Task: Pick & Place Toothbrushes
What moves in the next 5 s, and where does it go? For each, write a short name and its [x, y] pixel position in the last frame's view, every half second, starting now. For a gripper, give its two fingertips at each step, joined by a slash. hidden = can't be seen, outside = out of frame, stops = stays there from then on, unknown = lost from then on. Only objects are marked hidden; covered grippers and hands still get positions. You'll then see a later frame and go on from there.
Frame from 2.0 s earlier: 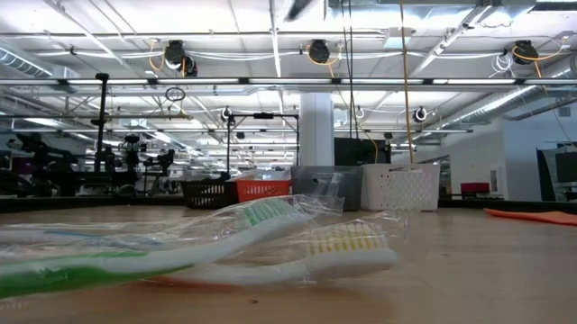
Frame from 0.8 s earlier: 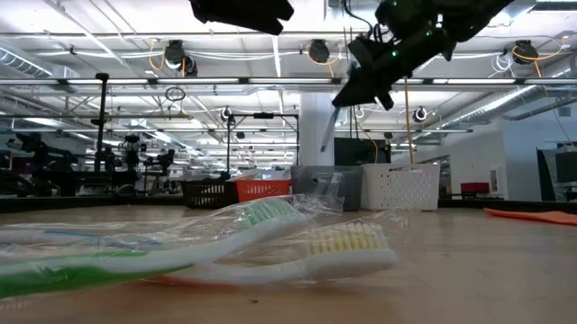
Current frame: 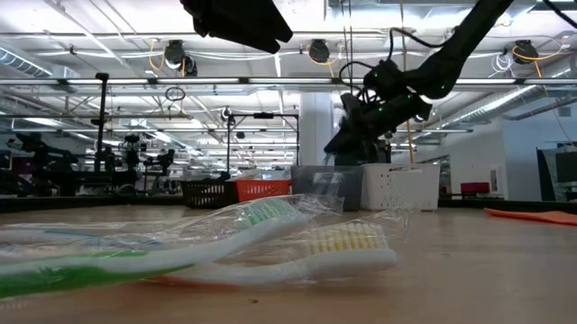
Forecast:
wrapped blue toothbrush: [332, 157] [329, 168] [328, 171] [328, 171] [327, 173] [324, 182] stops
wrapped blue toothbrush: [95, 239] [95, 239] [95, 239] [95, 239] [95, 239] [95, 239] [95, 239] [95, 239] [95, 239] [100, 241] [106, 236]
robot's left gripper: [278, 49]/[289, 38] [278, 50]/[288, 39] [277, 50]/[288, 39] [277, 52]/[287, 41] [276, 53]/[286, 42] [273, 59]/[281, 48] [262, 71]/[267, 60] [231, 79]/[219, 56] [137, 117]/[100, 93] [113, 213]/[76, 224] [101, 242]/[63, 254]
robot's right gripper: [327, 149]/[328, 150] [323, 152]/[325, 155] [323, 151]/[326, 157] [323, 151]/[331, 160] [320, 135]/[329, 143] [313, 126]/[320, 136] [292, 114]/[293, 131] [303, 122]/[300, 144] [302, 108]/[298, 132] [301, 94]/[295, 120] [301, 95]/[294, 120]

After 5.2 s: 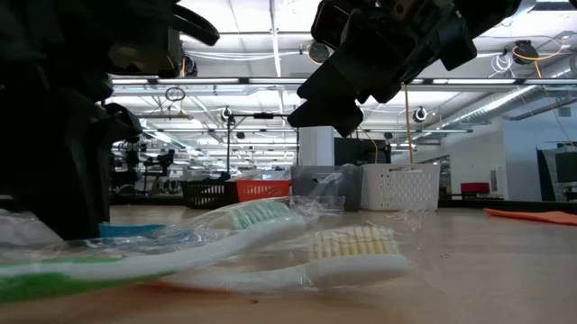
wrapped blue toothbrush: [108, 232] [168, 161] [193, 67] [201, 13] [197, 1] [194, 1] [207, 1] [216, 8] [241, 26] [279, 76] [313, 98]
robot's left gripper: [93, 246]/[87, 248] [152, 172]/[151, 172] [179, 67]/[180, 67] [206, 9]/[206, 9] outside outside outside [221, 4]/outside [216, 10]/outside [216, 10]/outside [218, 17]/[229, 4]
robot's right gripper: [302, 95]/[294, 120] [302, 95]/[294, 119] [297, 88]/[289, 113] [272, 67]/[269, 90] [249, 1]/[250, 27] outside outside outside outside [285, 49]/[286, 49] [312, 93]/[312, 93]

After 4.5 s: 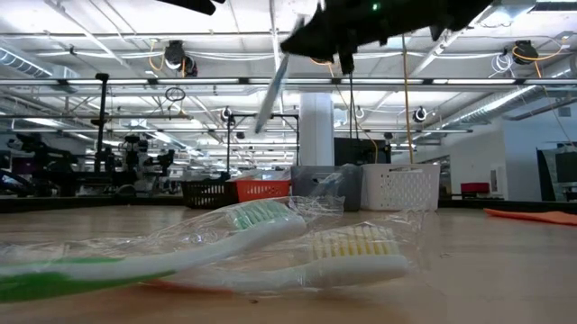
wrapped blue toothbrush: [279, 76] [313, 98] [320, 113] [322, 126] [328, 141] [332, 154] [333, 163] [332, 170] [332, 177] stops
wrapped orange toothbrush: [231, 274] [231, 274] [231, 274] [231, 274] [231, 274] [231, 274] [231, 274] [231, 274] [231, 274] [221, 269] [204, 261]
wrapped green toothbrush: [140, 263] [140, 263] [140, 263] [140, 263] [140, 263] [140, 263] [140, 263] [140, 263] [140, 263] [137, 259] [132, 253]
robot's left gripper: [216, 10]/outside [218, 17]/[229, 4] [219, 17]/[229, 5] [219, 19]/[230, 7] [219, 19]/[230, 7] [219, 19]/[230, 7] [219, 20]/[230, 8] [219, 23]/[230, 11] [182, 51]/[173, 21] [63, 140]/[6, 95] [7, 263]/outside
robot's right gripper: [285, 49]/[286, 49] [312, 93]/[312, 93] [324, 113]/[324, 113] [317, 127]/[318, 128] [317, 131]/[325, 136] [323, 130]/[339, 135] [322, 120]/[338, 126] [319, 133]/[334, 140] [297, 124]/[310, 136] [279, 106]/[289, 122] [280, 108]/[289, 123]

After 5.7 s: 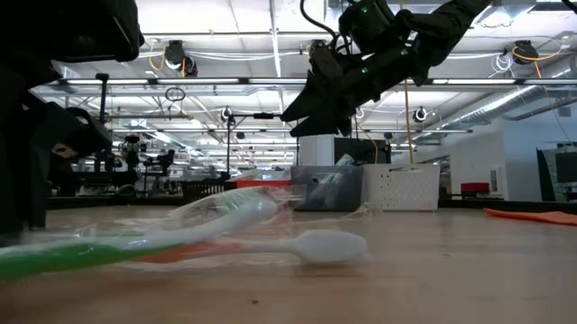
wrapped orange toothbrush: [180, 249] [146, 136] [191, 45] [212, 17] [230, 6] [236, 7] [242, 8] [252, 23] [267, 54] [278, 70] [255, 73]
wrapped green toothbrush: [124, 244] [109, 195] [113, 245] stops
robot's left gripper: outside [102, 147]/[102, 147] [159, 57]/[159, 56] [183, 35]/[183, 35] [214, 22]/[215, 21] [224, 30]/[226, 28] [224, 32]/[227, 30] [210, 22]/[216, 16] [200, 23]/[207, 14] [208, 38]/[218, 32] [213, 62]/[225, 60]
robot's right gripper: [285, 118]/[294, 132] [285, 118]/[294, 133] [279, 107]/[288, 123] [261, 33]/[263, 61] outside/[259, 1] outside outside outside [275, 40]/[275, 41] [280, 50]/[281, 51] [257, 54]/[257, 54]

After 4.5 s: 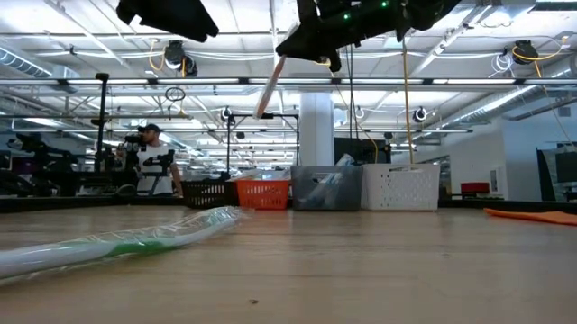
wrapped orange toothbrush: [278, 70] [255, 73] [254, 71] [252, 70] [251, 70] [250, 70] [252, 71] [244, 80] [233, 91] [223, 109] [215, 133]
robot's left gripper: [208, 38]/[218, 32] [213, 62]/[225, 60] [213, 78]/[225, 81] [229, 61]/[240, 65] [240, 69]/[251, 71] [253, 77]/[262, 76] [258, 77]/[258, 77] [254, 83]/[254, 83] [240, 94]/[240, 94] [231, 112]/[232, 112] [223, 130]/[223, 130]
robot's right gripper: [280, 50]/[281, 51] [257, 54]/[257, 54] [254, 51]/[255, 52] [252, 49]/[253, 50] [251, 46]/[251, 47] [250, 45]/[250, 46] [250, 48]/[251, 49] [251, 52]/[253, 54] [258, 72]/[267, 77] [268, 63]/[275, 72] [285, 61]/[287, 75]

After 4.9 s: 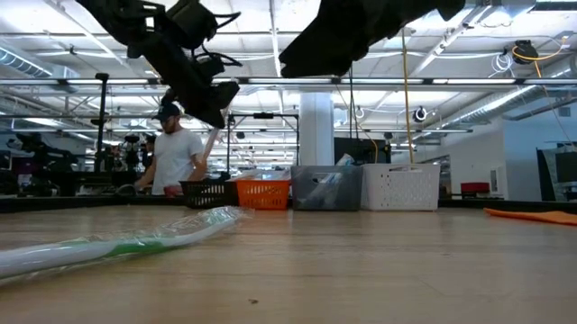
wrapped orange toothbrush: [215, 131] [214, 141] [212, 151] [210, 159] [210, 162] [209, 164] [213, 172] [223, 180] stops
robot's left gripper: [225, 126]/[225, 126] [212, 142]/[212, 142] [216, 156]/[216, 156] [217, 158]/[217, 158] [215, 160]/[215, 160] [214, 161]/[214, 161] [215, 179]/[217, 179] [215, 174]/[223, 175] [214, 157]/[225, 156] [201, 145]/[210, 136] [196, 124]/[202, 102]
robot's right gripper: [284, 61]/[287, 74] [287, 59]/[289, 75] [291, 63]/[293, 80] [292, 62]/[293, 79] [292, 63]/[293, 79] [295, 66]/[296, 83] [295, 66]/[296, 83] [295, 66]/[296, 83] [295, 67]/[296, 83] [295, 67]/[297, 84] [297, 72]/[298, 89]

